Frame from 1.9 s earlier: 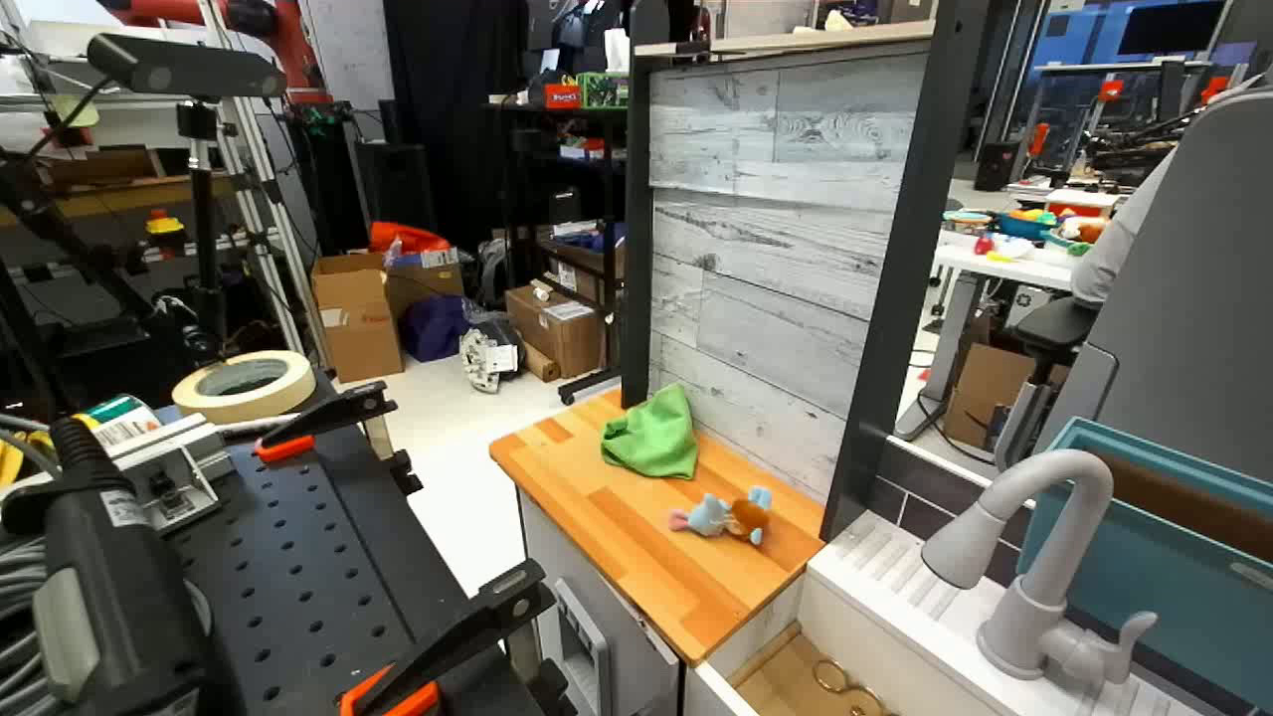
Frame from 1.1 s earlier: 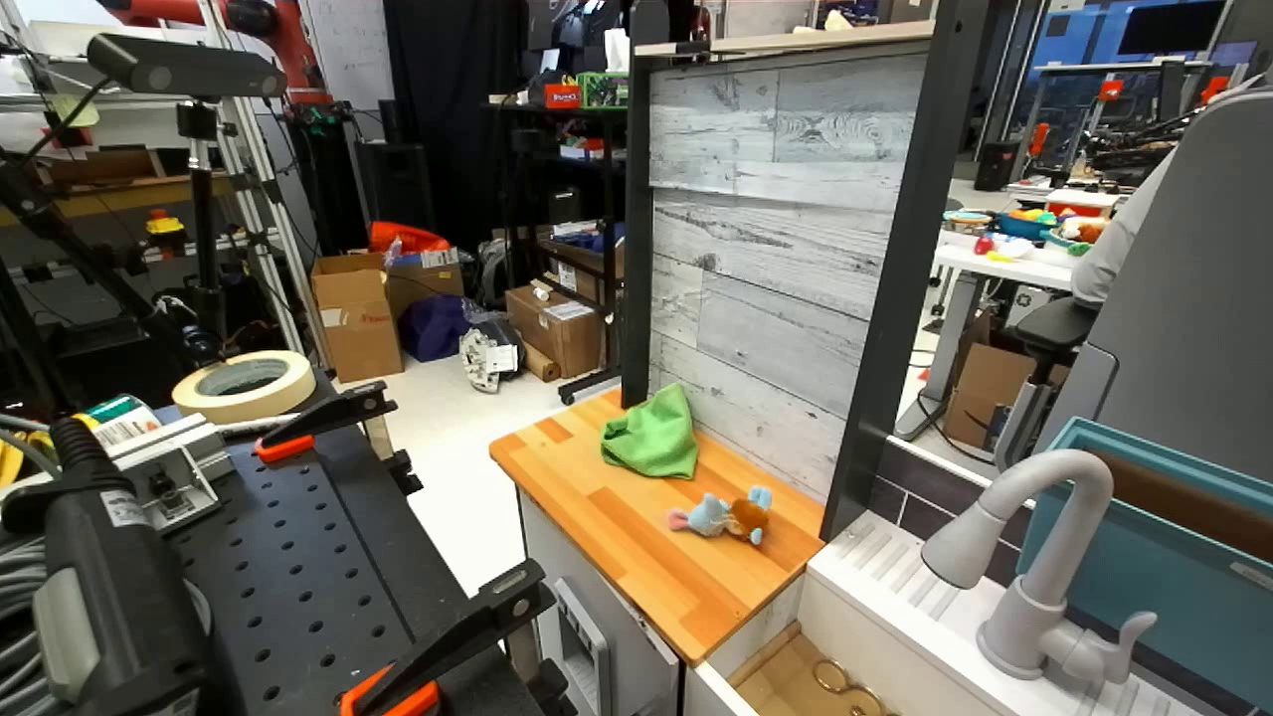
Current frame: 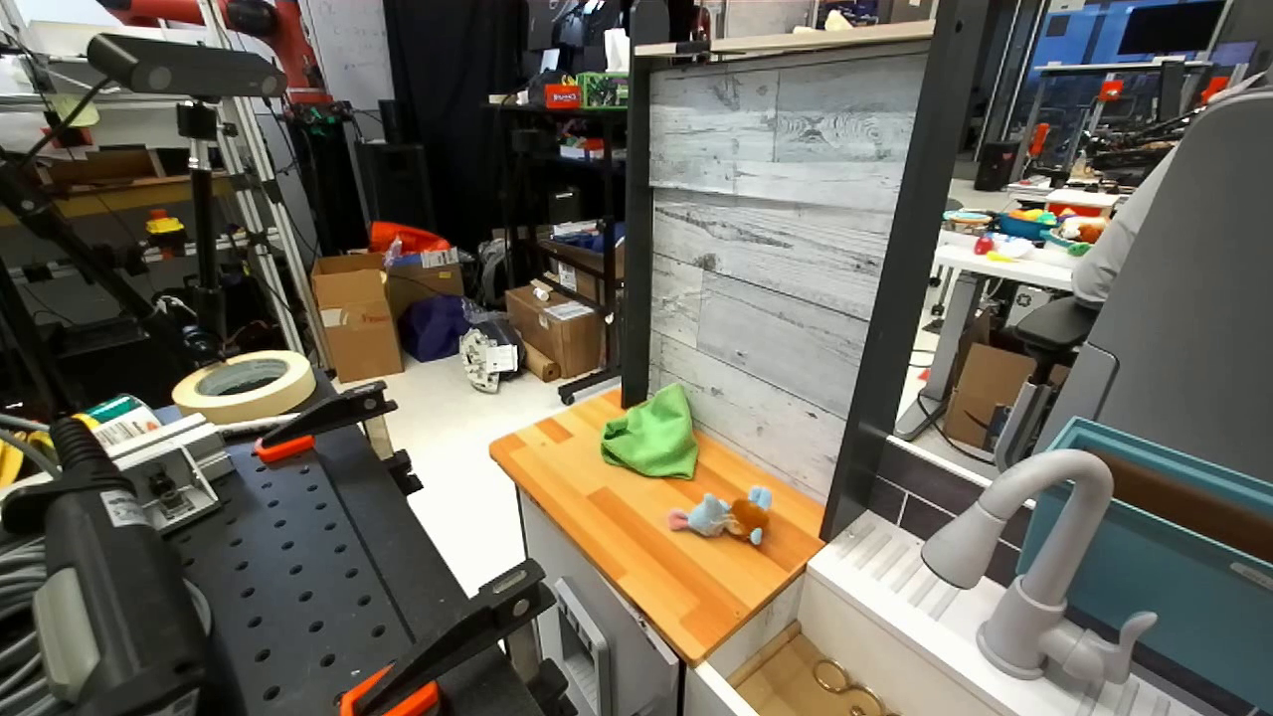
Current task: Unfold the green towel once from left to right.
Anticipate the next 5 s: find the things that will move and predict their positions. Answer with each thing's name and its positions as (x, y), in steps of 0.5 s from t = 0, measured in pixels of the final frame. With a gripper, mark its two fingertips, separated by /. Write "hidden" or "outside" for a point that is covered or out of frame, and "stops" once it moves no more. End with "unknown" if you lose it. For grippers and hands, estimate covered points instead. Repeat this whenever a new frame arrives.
gripper: outside outside outside outside outside outside (482, 124)/(442, 118) (538, 267)/(501, 242) (569, 329)/(535, 298) (606, 365)/(572, 332) (622, 402)/(589, 368)

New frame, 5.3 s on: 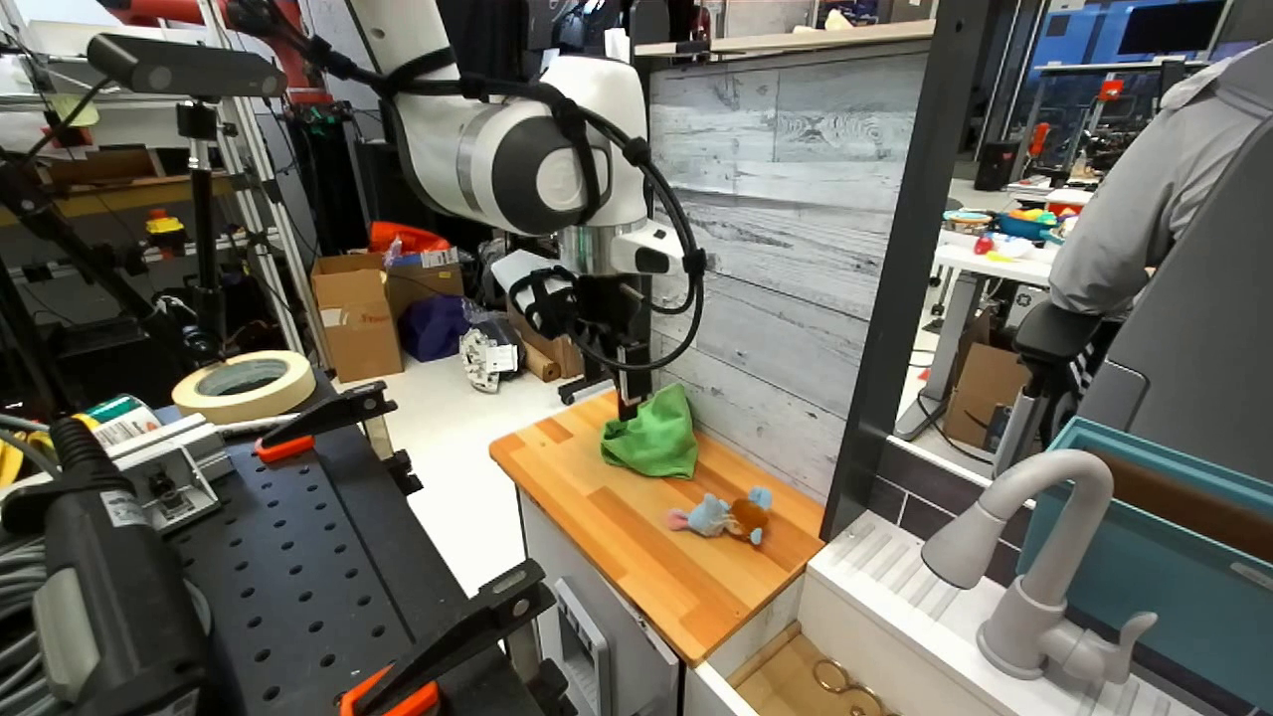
green towel: (652, 436) (652, 436) (652, 436) (652, 436) (652, 436) (652, 436) (652, 436) (648, 434) (626, 423) (591, 405) (594, 427)
gripper: (628, 416)/(595, 381) (629, 438)/(599, 403) (635, 439)/(604, 405) (636, 439)/(603, 407) (632, 433)/(613, 415) (628, 427)/(627, 427) (627, 433)/(627, 433) (624, 412)/(624, 411) (588, 363)/(587, 363) (554, 310)/(553, 310) (593, 363)/(592, 362)

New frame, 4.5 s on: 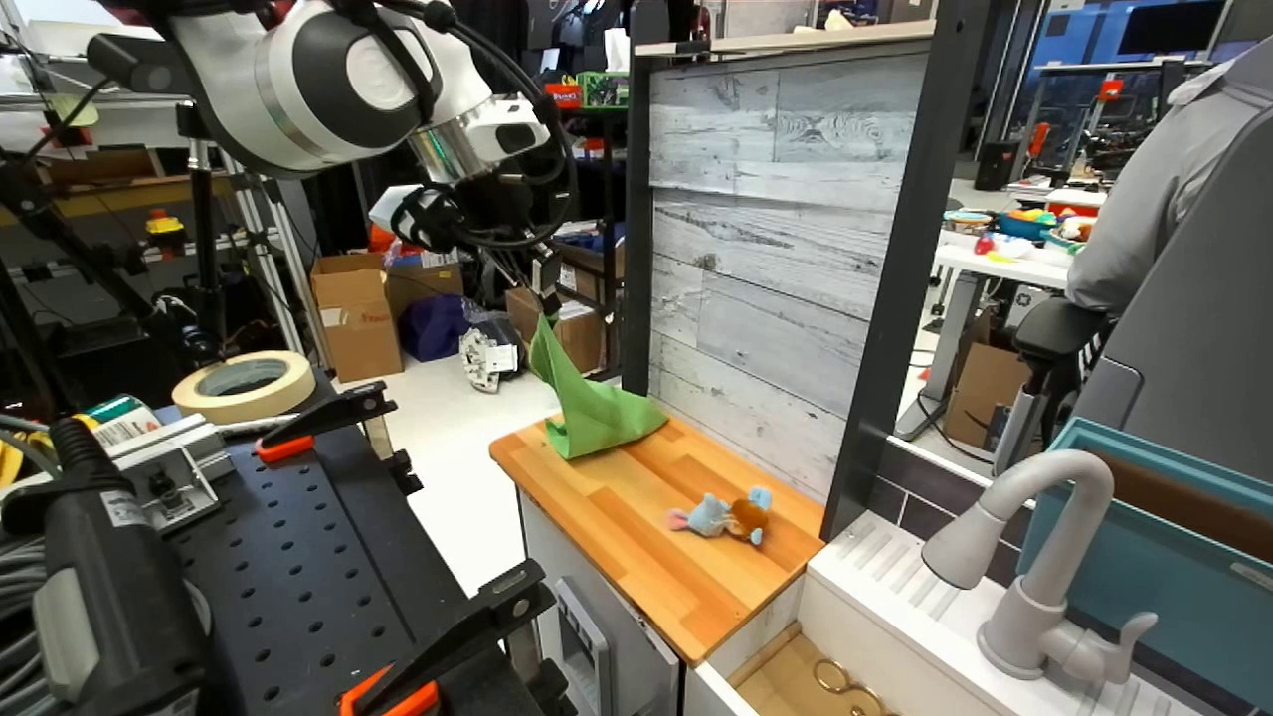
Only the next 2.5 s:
green towel: (589, 404) (595, 428) (601, 453) (607, 475) stops
gripper: (554, 309)/(554, 309) (596, 371)/(595, 370) (644, 487)/(644, 486) (671, 564)/(671, 562) (672, 585)/(670, 548) (678, 535)/(671, 471)

